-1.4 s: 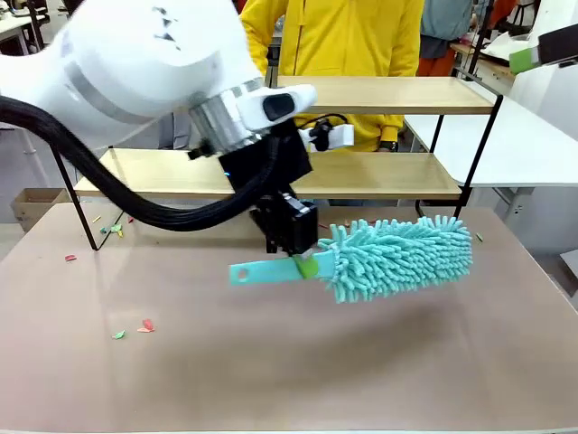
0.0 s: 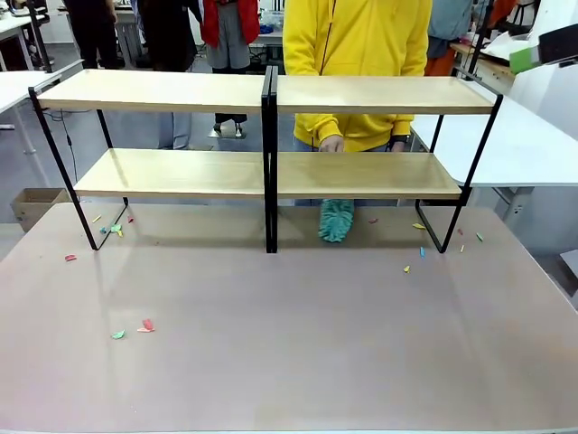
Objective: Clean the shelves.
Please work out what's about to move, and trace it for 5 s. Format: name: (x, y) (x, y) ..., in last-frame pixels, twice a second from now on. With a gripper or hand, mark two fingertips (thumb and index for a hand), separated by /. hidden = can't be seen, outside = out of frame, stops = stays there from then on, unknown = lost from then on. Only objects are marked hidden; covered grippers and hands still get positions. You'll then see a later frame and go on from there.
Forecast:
turquoise microfiber duster: hidden hidden hidden hidden (85, 236) (90, 347) (116, 277) (124, 278) (135, 306) (137, 312) (137, 312)
turquoise microfiber duster: (336, 202) (381, 201) (412, 199) (397, 179) (328, 172) hidden hidden hidden hidden hidden hidden
yellow paper scrap: (418, 226) hidden hidden hidden (443, 222) stops
red paper scrap: (373, 221) hidden hidden hidden (433, 222) stops
hand on the left: (340, 153)/(333, 160) (370, 151)/(363, 159) (388, 148)/(382, 157) (372, 144)/(367, 152) (346, 138)/(341, 147) outside outside outside outside outside outside
hand on the right: (390, 158)/(393, 167) (392, 157)/(395, 166) (394, 156)/(396, 165) (393, 157)/(396, 167) (391, 160)/(395, 169) (366, 196)/(368, 204) stops
robot's left gripper: outside outside outside outside outside outside (34, 275)/(35, 278) (41, 271)/(41, 287) (13, 213)/(0, 223) outside outside
robot's right gripper: (563, 62)/(516, 64) (563, 62)/(516, 64) (563, 62)/(516, 64) (540, 77)/(502, 74) (479, 172)/(488, 131) (456, 218)/(472, 172) (470, 201)/(485, 155) stops

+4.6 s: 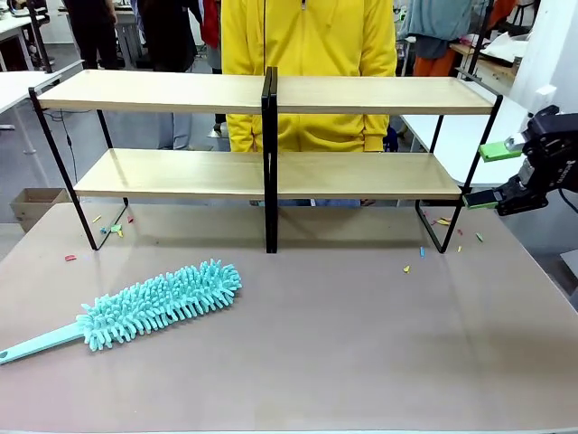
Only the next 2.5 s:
hand on the right: (361, 196)/(364, 204) (363, 194)/(366, 203) (364, 190)/(367, 199) (365, 187)/(368, 196) (348, 170)/(350, 181) (340, 153)/(342, 163)

